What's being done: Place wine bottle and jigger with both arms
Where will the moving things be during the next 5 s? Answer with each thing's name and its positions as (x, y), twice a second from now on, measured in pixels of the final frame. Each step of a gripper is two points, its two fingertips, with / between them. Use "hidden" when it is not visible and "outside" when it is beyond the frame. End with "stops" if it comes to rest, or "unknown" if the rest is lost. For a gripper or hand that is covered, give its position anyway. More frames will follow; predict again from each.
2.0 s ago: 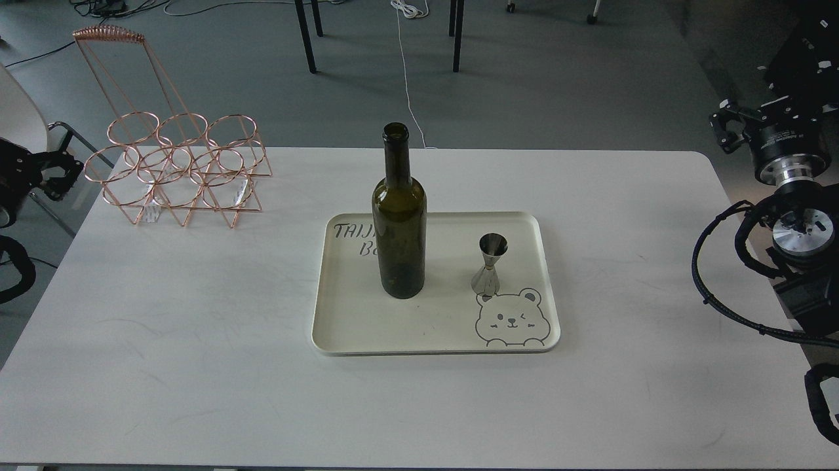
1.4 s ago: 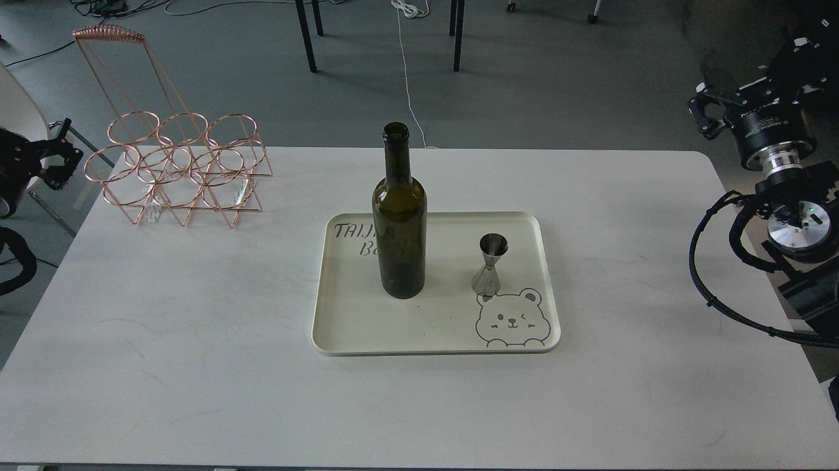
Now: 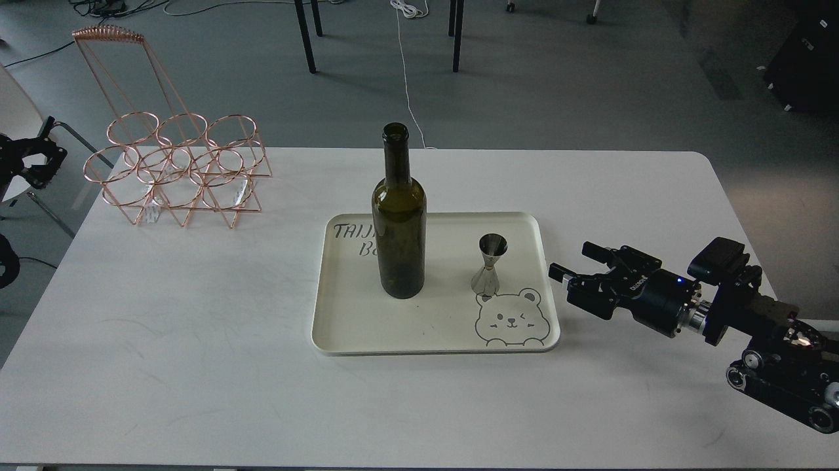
steel jigger: (489, 264) (489, 263) (488, 264) (489, 258) (542, 201) (594, 222) (645, 244) (666, 255) stops
robot's left gripper: outside/(43, 116) outside/(16, 111) outside/(6, 109) outside/(5, 109) outside outside outside outside outside outside/(22, 56) (225, 49)/(204, 80)
robot's right gripper: (553, 270)/(581, 252) (495, 264)/(517, 246) (473, 271)/(487, 258) (478, 257)/(479, 256) (528, 199)/(530, 197) (643, 232)/(646, 231) (658, 248)/(672, 245) (654, 250)/(682, 246) (687, 250)/(728, 244) (783, 101)/(822, 117) outside/(767, 47)

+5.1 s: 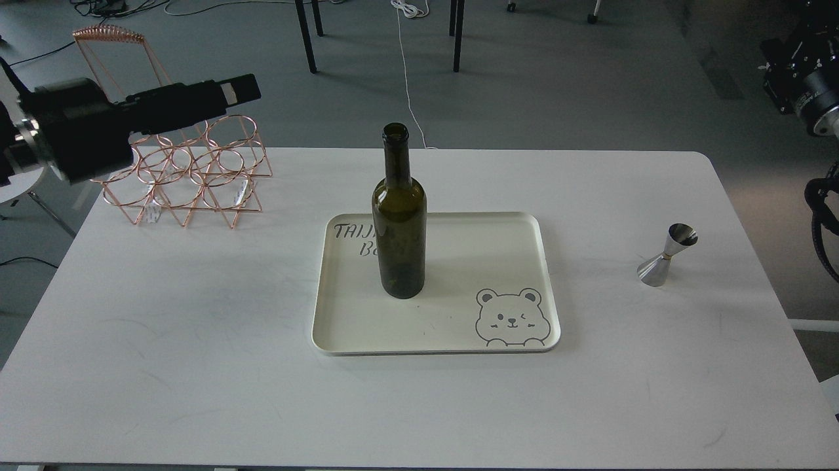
dark green wine bottle: (400, 222) (400, 222) (400, 222) (398, 221) (397, 220) (330, 159) (217, 79) (167, 81) (171, 86) (184, 98) (187, 110)
robot's left gripper: (254, 80)/(221, 91) (366, 179)/(326, 142) (418, 179)/(379, 142) (422, 162)/(390, 137) (414, 150)/(403, 142) (354, 68)/(345, 63) outside outside outside outside (153, 7)/(142, 6)
robot's right gripper: outside/(769, 37) outside/(798, 15) outside/(802, 12) outside/(803, 12) outside/(807, 12) outside/(808, 11) outside/(808, 4) stops

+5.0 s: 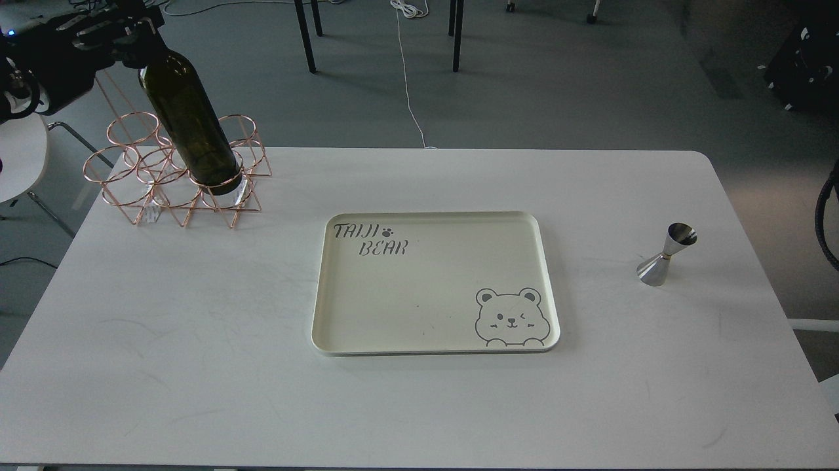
dark green wine bottle: (187, 110) (201, 124) (204, 130) (206, 132) (208, 134) (210, 137) (208, 145) stops
robot's left gripper: (153, 7)/(142, 6) (179, 31)/(166, 29) (192, 43)/(169, 39) (206, 50)/(161, 43) (206, 48)/(156, 42) (203, 58)/(175, 55) (182, 59)/(168, 57) (195, 62)/(150, 58) outside/(100, 8) outside outside/(10, 33)
robot's right gripper: outside/(809, 3) outside/(812, 4) outside/(812, 4) outside/(811, 7) outside/(811, 7) outside/(811, 6) outside/(812, 6) outside/(812, 5) outside/(813, 6) outside/(824, 8) outside/(828, 63)

